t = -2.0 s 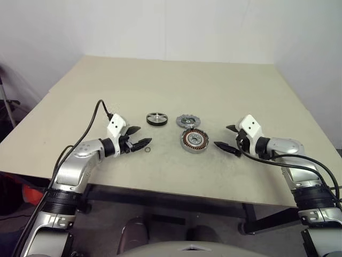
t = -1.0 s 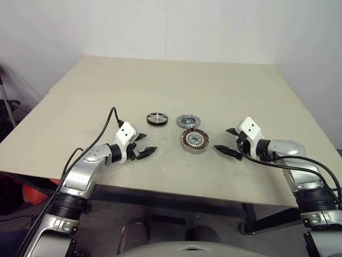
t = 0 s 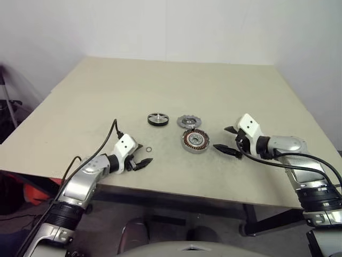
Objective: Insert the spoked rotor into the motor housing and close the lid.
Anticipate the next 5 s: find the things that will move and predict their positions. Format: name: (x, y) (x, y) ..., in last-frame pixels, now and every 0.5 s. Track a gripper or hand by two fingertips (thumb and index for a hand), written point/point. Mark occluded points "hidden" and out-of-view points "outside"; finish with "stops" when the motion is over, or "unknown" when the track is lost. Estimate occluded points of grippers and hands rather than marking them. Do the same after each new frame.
small metal washer: (149, 149) (150, 149) (152, 151) (154, 147) (165, 131) (181, 135) (196, 138) (200, 141) stops
left gripper: (143, 146)/(153, 158) (147, 142)/(157, 155) (153, 147)/(158, 153) (155, 144)/(159, 149) (166, 129)/(170, 133) (182, 131)/(185, 136) (198, 134)/(201, 140) (187, 127)/(193, 138) (165, 119)/(173, 128) (153, 116)/(163, 125) (154, 119)/(164, 128)
right gripper: (224, 128)/(213, 145) (225, 127)/(214, 143) (225, 124)/(214, 140) (226, 124)/(215, 139) (228, 126)/(216, 141) (239, 130)/(225, 144) (251, 133)/(234, 148) (239, 131)/(225, 144) (217, 128)/(208, 140) (202, 130)/(195, 139) (198, 132)/(192, 142)

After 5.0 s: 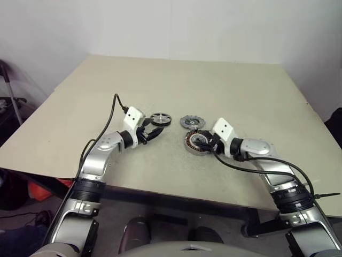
spoked rotor: (161, 119) (160, 119) (160, 119) (160, 120) (160, 120) (159, 120) (157, 120) (157, 120) (157, 120) (158, 120) (192, 99)
left gripper: (154, 119)/(164, 128) (155, 122)/(166, 130) (153, 123)/(164, 131) (153, 124)/(163, 132) (152, 124)/(162, 132) (150, 126)/(161, 134) (150, 126)/(161, 134) (145, 122)/(156, 123) (162, 116)/(164, 111) (162, 117)/(164, 112) (160, 119)/(163, 115)
right gripper: (198, 132)/(192, 142) (201, 131)/(195, 139) (201, 122)/(193, 131) (199, 125)/(192, 134) (197, 128)/(191, 138) (196, 131)/(191, 141) (200, 122)/(192, 131) (217, 113)/(210, 122) stops
human hand: outside (228, 66)/(229, 72) (334, 50)/(338, 56) outside outside outside outside outside (183, 97)/(180, 103) (165, 112)/(169, 115) (197, 91)/(196, 94)

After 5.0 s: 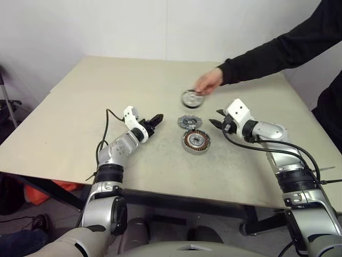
small metal washer: (196, 140) (197, 140) (198, 141) (196, 140) (197, 140) (198, 141) (196, 141) (190, 141) (189, 141) (196, 141) (197, 141)
spoked rotor: (192, 99) (217, 120) (241, 142) (253, 154) (253, 154) (255, 155) (251, 156) (245, 154) (235, 150) (202, 119) (192, 126)
motor housing with copper coils: (196, 142) (197, 142) (198, 142) (196, 142) (197, 142) (198, 142) (195, 143) (190, 143) (189, 143) (196, 143) (197, 143)
left gripper: (160, 119)/(163, 115) (160, 117)/(166, 117) (160, 114)/(169, 119) (167, 115)/(177, 123) (169, 122)/(179, 131) (167, 124)/(177, 132) (163, 128)/(173, 138) (162, 131)/(172, 140) (161, 131)/(172, 140) (162, 134)/(172, 143) (161, 134)/(171, 143)
right gripper: (216, 111)/(208, 119) (223, 113)/(216, 121) (231, 115)/(223, 123) (244, 115)/(235, 122) (292, 138)/(282, 141) (285, 162)/(282, 159) (276, 163)/(273, 161) (260, 161)/(258, 159) (240, 158)/(238, 155) (209, 127)/(206, 124) (199, 132)/(197, 129)

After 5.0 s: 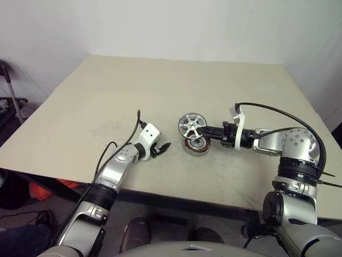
spoked rotor: (192, 126) (193, 136) (191, 139) stops
right gripper: (199, 132)/(197, 129) (199, 141)/(197, 138) (200, 141)/(197, 137) (199, 129)/(194, 133) (197, 117)/(192, 130) (196, 117)/(193, 132) (202, 120)/(199, 136) (203, 118)/(198, 131) (202, 121)/(196, 131) (198, 128)/(194, 135) (195, 133)/(192, 137)

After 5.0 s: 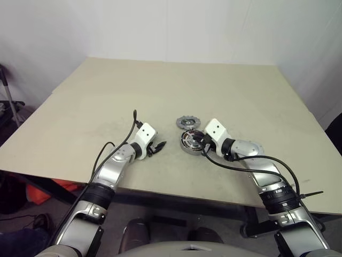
spoked rotor: (194, 140) (194, 140) (193, 140) (193, 140) (192, 140) (192, 139) (191, 137) (189, 132) (184, 135) (178, 136) (176, 138)
motor housing with copper coils: (194, 142) (194, 142) (193, 142) (193, 142) (192, 141) (191, 140) (191, 138) (189, 134) (184, 138) (178, 138) (176, 140)
gray motor lid: (188, 123) (188, 123) (188, 123) (187, 122) (186, 122) (188, 121) (194, 117) (194, 120) (204, 130) (205, 138) (203, 142)
left gripper: (157, 132)/(167, 141) (156, 132)/(166, 141) (156, 132)/(165, 140) (155, 131)/(165, 140) (154, 130)/(164, 139) (153, 131)/(163, 139) (151, 131)/(161, 139) (149, 132)/(159, 139) (142, 134)/(152, 141) (138, 137)/(148, 142) (138, 136)/(148, 142)
right gripper: (195, 133)/(192, 137) (199, 117)/(197, 120) (192, 135)/(190, 139) (203, 132)/(207, 139) (210, 139)/(218, 150) (203, 141)/(210, 150) (200, 143)/(205, 149) (195, 139)/(198, 144) (183, 138)/(181, 144) (173, 135)/(170, 141) (169, 133)/(164, 132)

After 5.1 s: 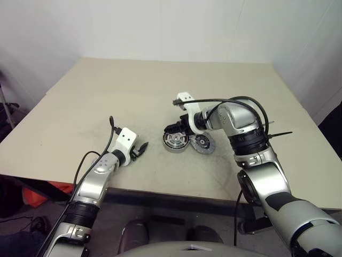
gray motor lid: (203, 142) (206, 143) (208, 143) (208, 143) (206, 144) (206, 146) (199, 141) (200, 136) (184, 132) (178, 144) (179, 144)
left gripper: (138, 136)/(149, 142) (143, 135)/(154, 142) (147, 134)/(157, 140) (146, 133)/(156, 140) (145, 134)/(155, 141) (145, 137)/(156, 144) (144, 137)/(154, 144) (145, 138)/(156, 146) (145, 137)/(155, 145) (143, 137)/(154, 144) (142, 135)/(152, 143)
right gripper: (168, 133)/(164, 131) (194, 118)/(190, 115) (221, 143)/(218, 140) (217, 150)/(214, 145) (213, 152)/(209, 148) (212, 158)/(207, 153) (208, 152)/(199, 141) (203, 140)/(194, 127) (183, 126)/(175, 116) (180, 127)/(172, 129) (181, 117)/(168, 133)

